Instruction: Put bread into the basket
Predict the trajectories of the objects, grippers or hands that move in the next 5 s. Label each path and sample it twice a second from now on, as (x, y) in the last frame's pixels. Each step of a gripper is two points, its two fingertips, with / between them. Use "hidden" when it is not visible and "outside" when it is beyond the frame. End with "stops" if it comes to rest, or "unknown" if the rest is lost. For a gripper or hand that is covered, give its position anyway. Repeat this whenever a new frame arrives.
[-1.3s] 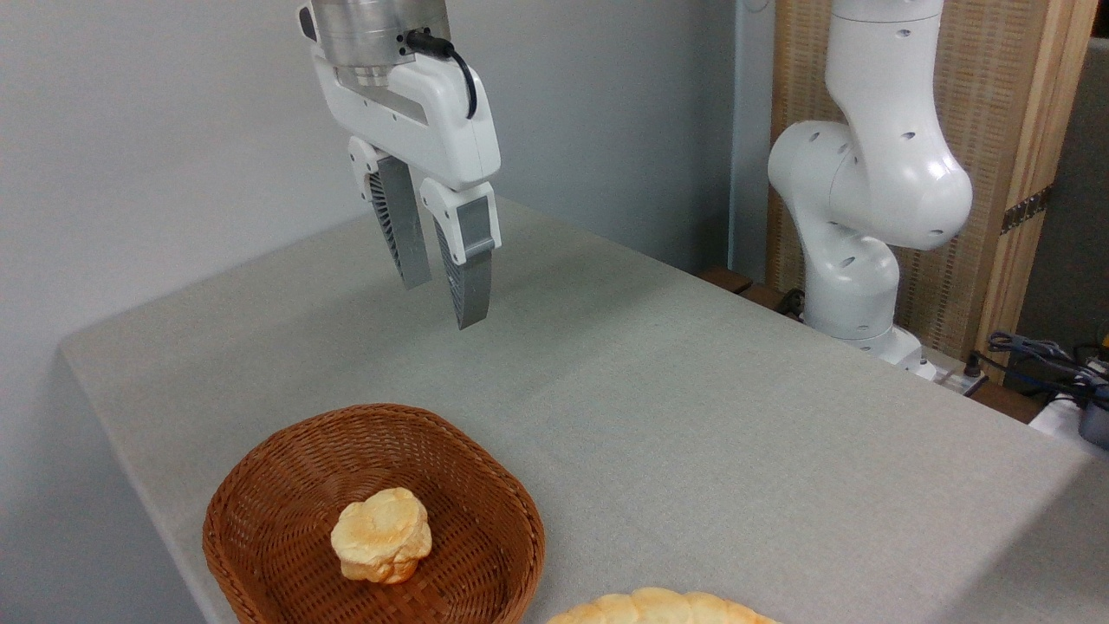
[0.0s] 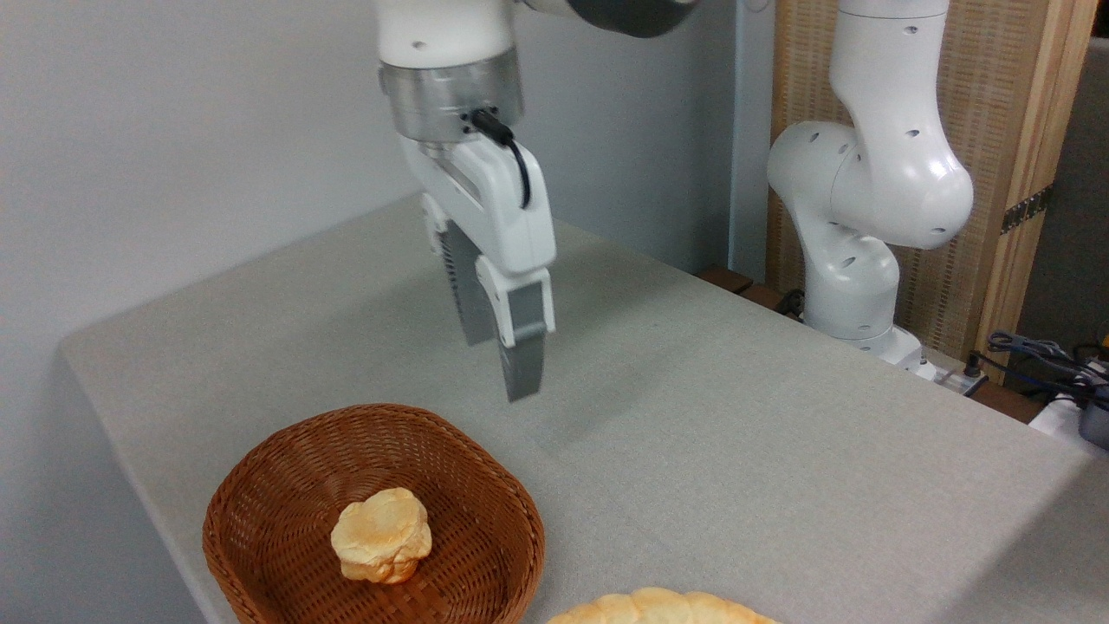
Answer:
long golden bread loaf: (665, 622) (665, 622) (665, 622) (665, 622) (665, 622) (665, 622) (678, 602) (628, 537) (455, 448) (340, 459) (334, 477)
white gripper with gray fingers: (478, 343)/(523, 399) (557, 448)/(585, 518) (612, 544)/(628, 604) (625, 595)/(631, 622) (628, 614)/(626, 622) (630, 621)/(628, 622) (643, 601)/(644, 612) (593, 530)/(604, 556) (422, 438)/(446, 465) (289, 382)/(345, 414) (282, 349)/(355, 390)

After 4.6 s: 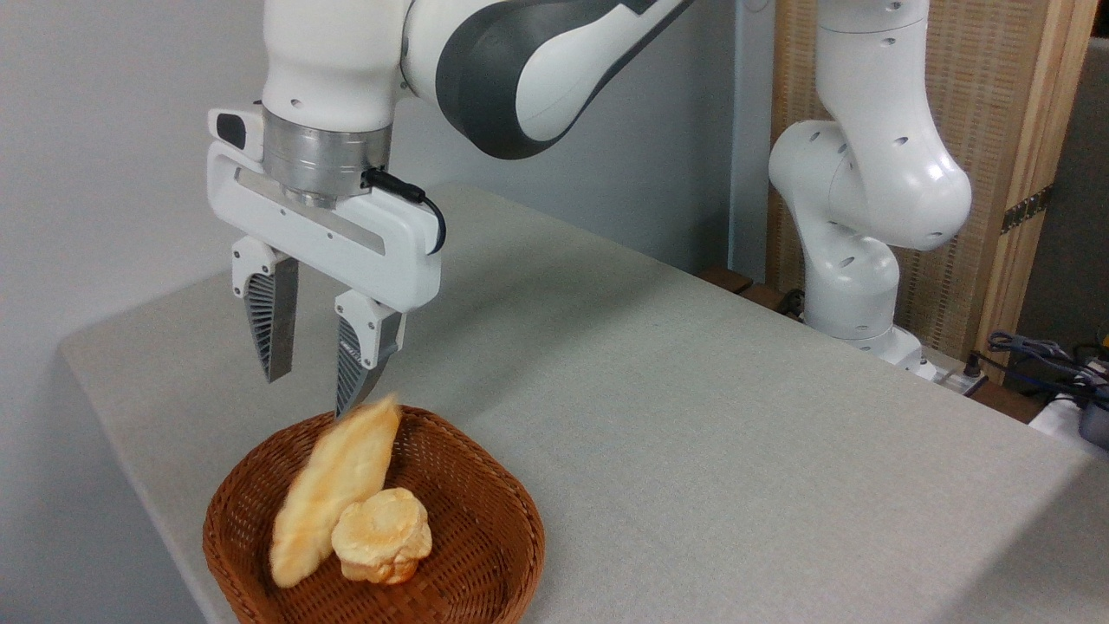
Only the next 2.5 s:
white gripper with gray fingers: (274, 381)/(341, 416) (284, 341)/(359, 383) (444, 286)/(499, 328) (430, 282)/(482, 324) (410, 282)/(464, 322) (395, 283)/(454, 321)

